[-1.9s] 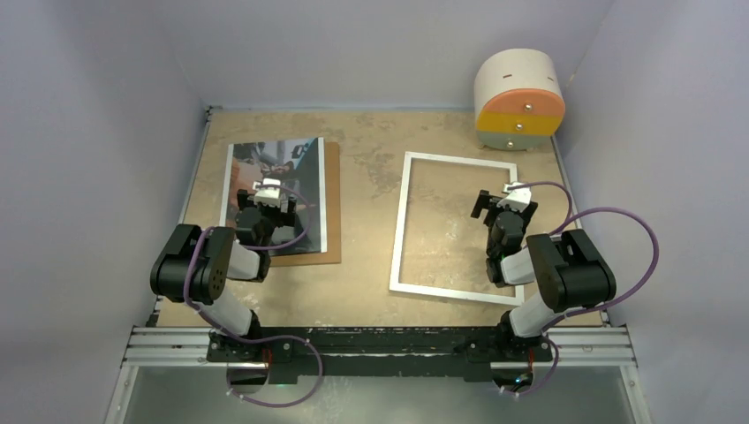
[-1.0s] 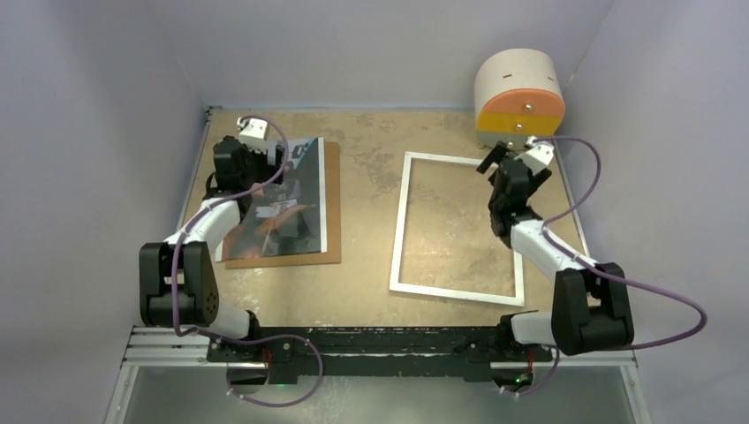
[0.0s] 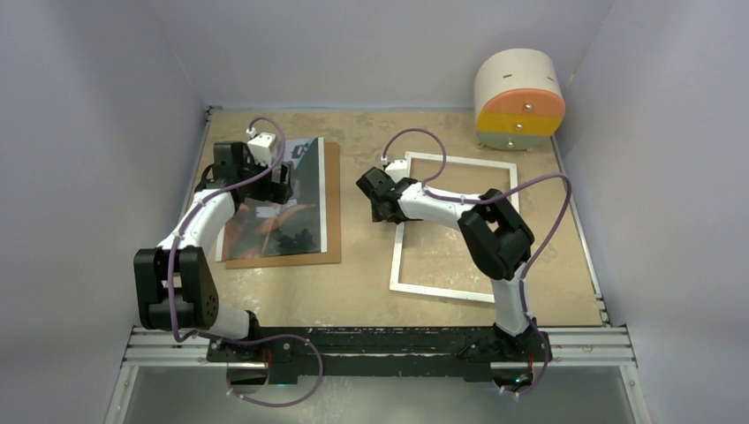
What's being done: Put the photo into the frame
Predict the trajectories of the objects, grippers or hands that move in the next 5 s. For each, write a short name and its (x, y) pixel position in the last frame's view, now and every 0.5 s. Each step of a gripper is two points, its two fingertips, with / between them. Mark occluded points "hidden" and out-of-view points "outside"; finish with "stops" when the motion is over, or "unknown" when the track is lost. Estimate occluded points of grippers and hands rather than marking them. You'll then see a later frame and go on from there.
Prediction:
white wooden picture frame: (459, 226) (459, 226) (446, 223) (406, 205) (366, 198) (347, 192) (356, 187) (378, 185) (398, 189) (398, 199) (398, 209)
robot's left gripper: (261, 185)/(291, 192) (261, 186)/(292, 194) (260, 182)/(291, 190) (261, 184)/(291, 191) (261, 176)/(292, 183) (262, 165)/(294, 172) (298, 135)/(329, 149) (330, 128)/(360, 145) (318, 165)/(347, 183) (317, 188)/(342, 209) (315, 193)/(338, 215)
robot's right gripper: (389, 214)/(418, 212) (389, 214)/(409, 215) (387, 214)/(392, 214) (361, 205)/(367, 206) (315, 171)/(320, 174) (303, 160)/(307, 164) (334, 142)/(343, 156) (360, 147)/(376, 160) (407, 170)/(416, 171) (434, 190)/(442, 191) (440, 213)/(448, 214)

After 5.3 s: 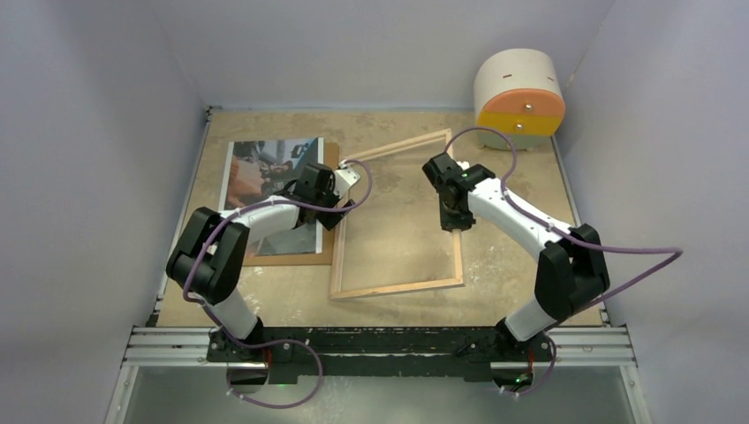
brown backing board: (283, 204) (283, 203) (282, 203) (282, 203) (282, 203) (282, 203) (282, 203) (282, 203) (280, 203) (275, 211) (271, 219)
robot's left gripper: (312, 193)/(334, 216) (310, 194)/(333, 217) (310, 193)/(332, 216) (310, 192)/(332, 216) (312, 192)/(334, 216) (323, 192)/(343, 216) (238, 145)/(270, 157) (180, 177)/(212, 180) (181, 186)/(212, 188) (186, 187)/(216, 191) (184, 174)/(215, 178)
robot's right gripper: (453, 229)/(460, 229) (457, 235)/(463, 235) (453, 235)/(461, 235) (442, 226)/(460, 227) (444, 228)/(463, 229) (438, 219)/(460, 223) (335, 186)/(358, 186) (317, 204)/(340, 203) (312, 206)/(335, 206) (286, 245)/(310, 243) (320, 200)/(343, 204)

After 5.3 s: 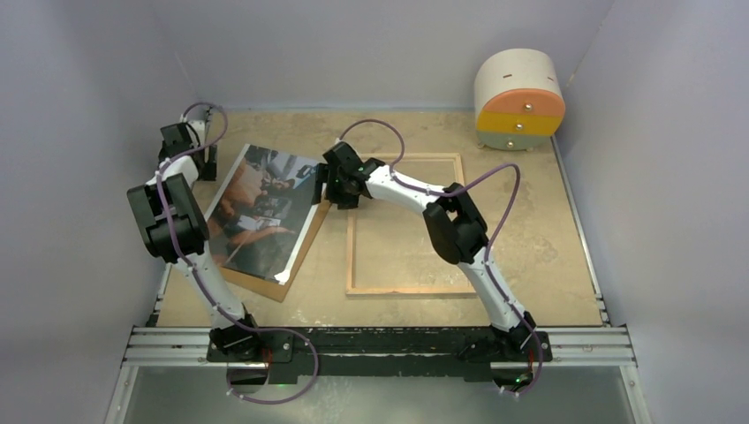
clear plastic sheet: (262, 212) (264, 213) (266, 214) (268, 214) (269, 214) (270, 214) (271, 214) (272, 214) (273, 215) (276, 215) (315, 217)
robot's left gripper: (175, 174)/(206, 176) (187, 180)/(216, 183) (192, 182)/(220, 186) (196, 180)/(224, 186) (200, 179)/(227, 186) (202, 179)/(229, 187) (202, 179)/(229, 187) (202, 179)/(229, 187) (202, 179)/(229, 186) (200, 181)/(229, 189) (205, 167)/(237, 182)
robot's right gripper: (315, 202)/(339, 206) (328, 177)/(351, 183) (324, 166)/(345, 173) (322, 161)/(341, 168) (319, 157)/(334, 165) (318, 156)/(334, 164) (317, 158)/(335, 164) (311, 169)/(331, 169) (314, 171)/(330, 173) (323, 168)/(323, 168) (408, 166)/(408, 166)

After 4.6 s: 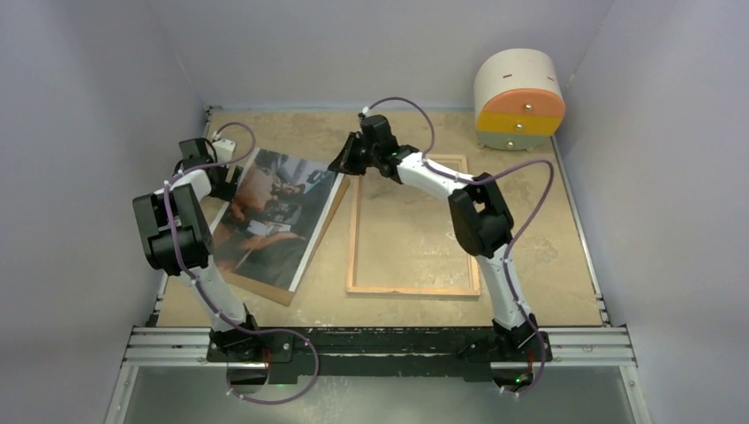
clear plastic sheet: (277, 216) (329, 217) (381, 219) (382, 220) (382, 221) (392, 221) (401, 221) (406, 220) stops
robot's left gripper: (198, 184)/(228, 194) (229, 165)/(258, 183) (268, 179)/(292, 202) (269, 184)/(292, 207) (269, 187)/(292, 209) (272, 188)/(295, 210) (276, 185)/(298, 209) (277, 188)/(298, 212) (302, 178)/(323, 203) (312, 201)/(330, 226) (304, 187)/(323, 213)
robot's right gripper: (332, 166)/(332, 166) (424, 176)/(424, 176) (427, 184)/(456, 191) (410, 239)/(437, 253) (388, 238)/(408, 255) (382, 236)/(393, 253) (371, 222)/(376, 233) (383, 206)/(383, 206) (436, 205)/(436, 205) (441, 215)/(441, 215) (441, 220)/(441, 220)

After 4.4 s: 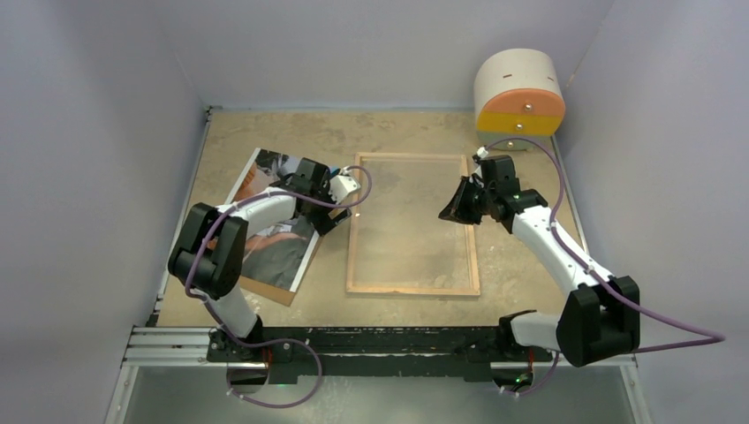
white wooden picture frame: (412, 223) (412, 223) (412, 223) (410, 223) (404, 222) (400, 223) (396, 229) (392, 234) stops
clear plastic sheet: (411, 221) (411, 220) (411, 219) (410, 218) (406, 219) (402, 218) (399, 215) (395, 212) (392, 220) (391, 231) (391, 234)
robot's left gripper: (313, 201)/(331, 227) (304, 187)/(322, 213) (334, 171)/(355, 195) (344, 193)/(359, 212) (342, 196)/(352, 212) (343, 200)/(348, 209) (334, 193)/(347, 210) (284, 159)/(302, 171) (277, 180)/(294, 192) (283, 192)/(302, 207) (299, 206)/(315, 224)
robot's right gripper: (441, 215)/(441, 215) (441, 220)/(441, 220) (456, 199)/(456, 199) (451, 211)/(451, 211) (445, 218)/(445, 218) (432, 226)/(432, 226) (430, 215)/(430, 215) (416, 184)/(416, 184) (408, 200)/(408, 200) (421, 222)/(421, 222) (424, 238)/(424, 238)

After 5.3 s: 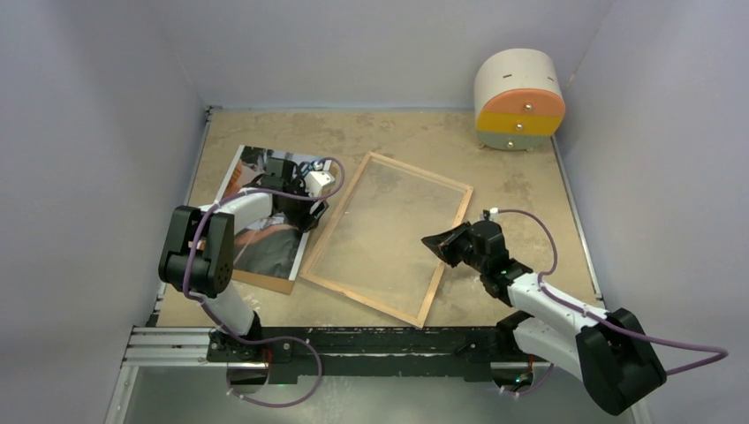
clear plastic sheet: (391, 234) (391, 234) (390, 231) (388, 227) (387, 222) (386, 215) (377, 210) (375, 213) (381, 222) (385, 227) (386, 228)
robot's left gripper: (302, 207)/(316, 224) (307, 210)/(319, 226) (310, 212)/(321, 229) (314, 219)/(323, 235) (314, 222)/(322, 237) (307, 208)/(318, 220) (277, 180)/(299, 191) (268, 181)/(294, 193) (275, 202)/(300, 215) (280, 202)/(304, 216) (286, 202)/(309, 217)
robot's right gripper: (423, 239)/(423, 239) (423, 239)/(423, 239) (423, 227)/(423, 227) (424, 224)/(424, 224) (414, 208)/(414, 208) (412, 196)/(412, 196) (396, 177)/(396, 177) (399, 214)/(399, 214) (408, 225)/(408, 225) (416, 228)/(416, 228) (420, 228)/(420, 228)

